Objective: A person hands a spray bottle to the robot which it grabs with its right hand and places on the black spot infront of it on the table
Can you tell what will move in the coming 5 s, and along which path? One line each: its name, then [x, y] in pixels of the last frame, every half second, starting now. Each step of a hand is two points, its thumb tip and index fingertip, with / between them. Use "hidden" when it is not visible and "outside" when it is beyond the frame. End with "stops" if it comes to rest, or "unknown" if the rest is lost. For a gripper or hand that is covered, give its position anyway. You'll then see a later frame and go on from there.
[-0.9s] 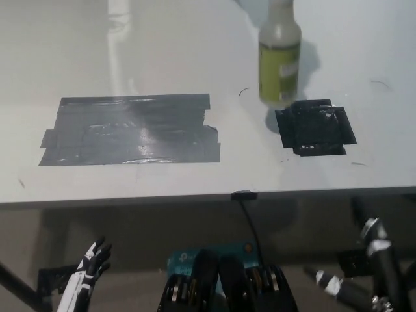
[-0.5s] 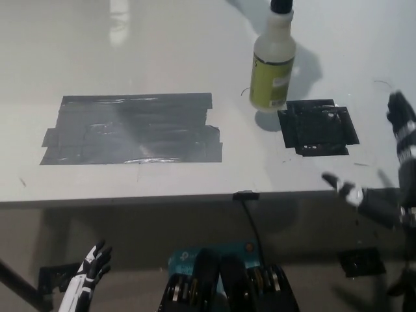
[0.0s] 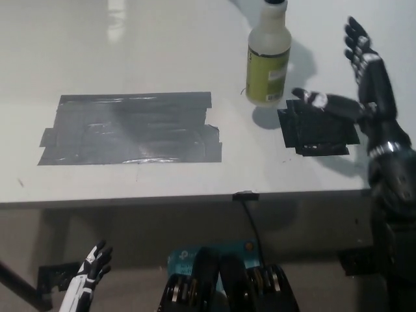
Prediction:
spray bottle with green label: [269, 49] [265, 47] [259, 45] [252, 38] [251, 34] [267, 37] [316, 43] [323, 61] [324, 77] [333, 78] [339, 86]
left robot hand: [99, 254]/[105, 241] [101, 251]/[107, 237] [102, 248]/[107, 235] [102, 246]/[108, 232] stops
right robot hand: [293, 91]/[351, 18] [255, 62]/[307, 0] [235, 62]/[282, 3] [221, 53]/[263, 3] [221, 34]/[257, 0] [234, 24]/[276, 0] [284, 24]/[330, 0] [294, 45]/[340, 21] [296, 62]/[342, 38] [306, 62]/[355, 38] [309, 72]/[362, 55]

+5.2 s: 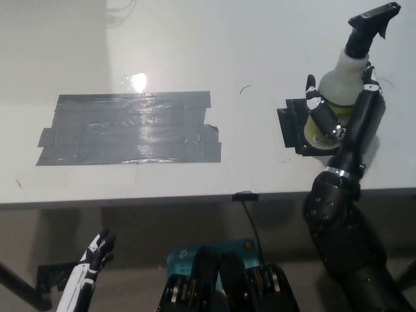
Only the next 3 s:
spray bottle with green label: [342, 89] [329, 101] [324, 114] [327, 115] [329, 114] [331, 116] [333, 120]
right robot hand: [311, 75]/[365, 62] [298, 88]/[352, 73] [293, 116]/[342, 88] [297, 128]/[347, 94] [296, 146]/[350, 102] [295, 162]/[354, 116] [304, 177]/[363, 109]

